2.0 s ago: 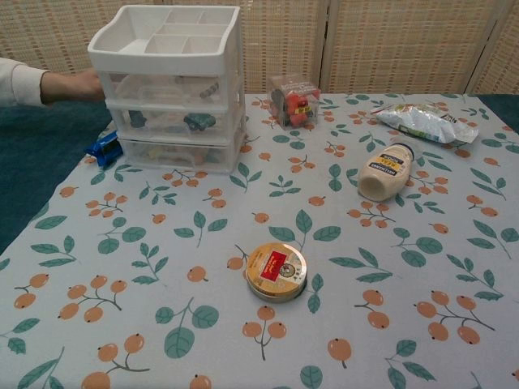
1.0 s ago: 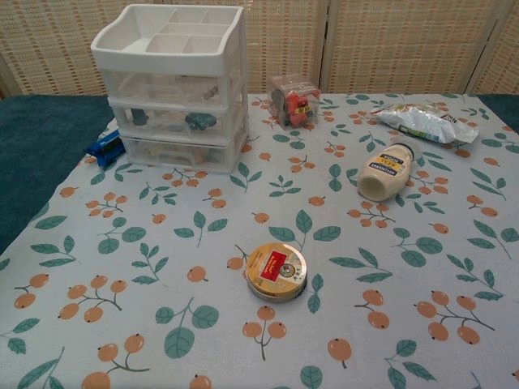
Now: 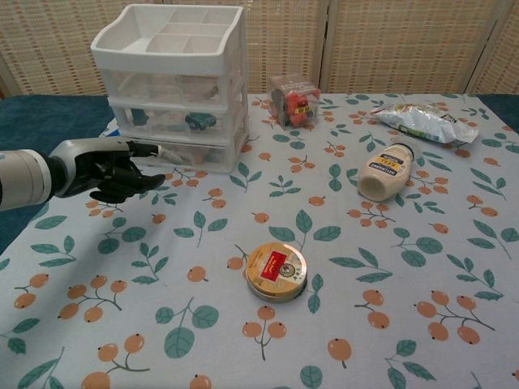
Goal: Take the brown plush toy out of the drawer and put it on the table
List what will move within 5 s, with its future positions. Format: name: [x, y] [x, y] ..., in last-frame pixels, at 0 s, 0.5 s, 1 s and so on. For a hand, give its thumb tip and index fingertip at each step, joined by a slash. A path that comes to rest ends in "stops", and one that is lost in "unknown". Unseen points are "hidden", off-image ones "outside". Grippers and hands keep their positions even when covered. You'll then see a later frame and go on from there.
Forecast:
five-fingered robot hand: [164, 177]/[180, 161] [178, 185]/[182, 172] [184, 177]/[185, 167] [191, 172]/[190, 164] [193, 170]/[191, 163] [191, 166]/[191, 162] [190, 163]/[189, 160] [187, 164]/[187, 160] [182, 169]/[183, 165] [173, 173]/[171, 169] [162, 149]/[171, 144]

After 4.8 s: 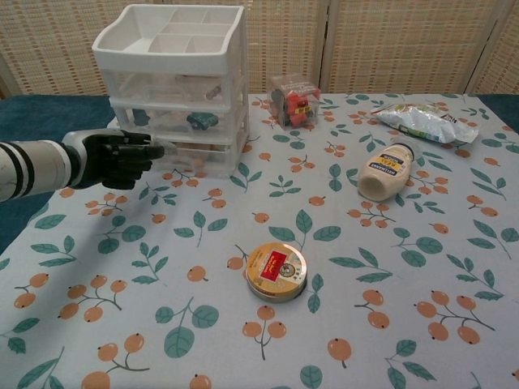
brown plush toy: [191, 148] [191, 148] [191, 148] [191, 148] [190, 151] [188, 157] [185, 164] [181, 173] [176, 178] stops
clear plastic drawer: [183, 144] [183, 144] [183, 144] [183, 144] [182, 147] [180, 153] [177, 160] [172, 168] [167, 173] stops
blue and white eraser: hidden hidden hidden hidden hidden [170, 143] [167, 149] [162, 156] [158, 161] stops
five-fingered robot hand: [163, 152]/[170, 146] [161, 145]/[172, 142] [165, 150]/[172, 145] [169, 157]/[174, 150] [169, 162]/[173, 153] [166, 166]/[168, 158] [162, 173]/[164, 166] [157, 181]/[160, 176] [151, 186]/[154, 179] [155, 173]/[164, 164] [162, 155]/[171, 138]

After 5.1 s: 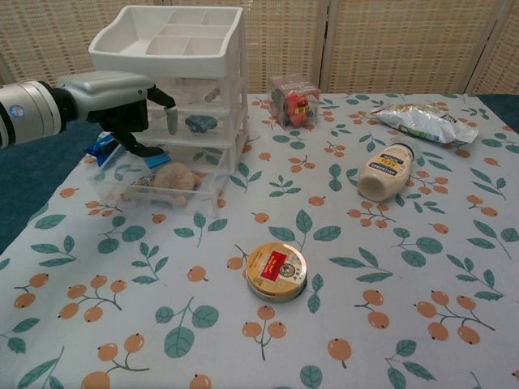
brown plush toy: [175, 180] [175, 180] [175, 180] [175, 180] [175, 180] [174, 179] [174, 179] [172, 171] [156, 153] [125, 155] [114, 216]
five-fingered robot hand: [163, 151]/[173, 133] [155, 163]/[176, 137] [151, 177]/[181, 152] [153, 183]/[185, 161] [156, 187]/[188, 169] [157, 189]/[188, 173] [157, 190]/[187, 174] [157, 183]/[185, 163] [143, 166]/[169, 139] [109, 170]/[137, 138] [95, 231]/[130, 199]

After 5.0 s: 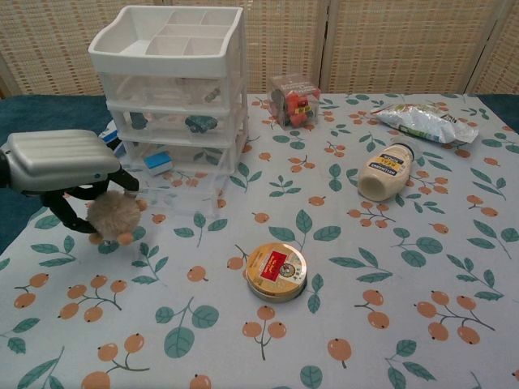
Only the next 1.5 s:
brown plush toy: [114, 216] [135, 237] stops
five-fingered robot hand: [95, 231]/[130, 199] [104, 213]/[142, 179] [29, 151]/[57, 115] outside

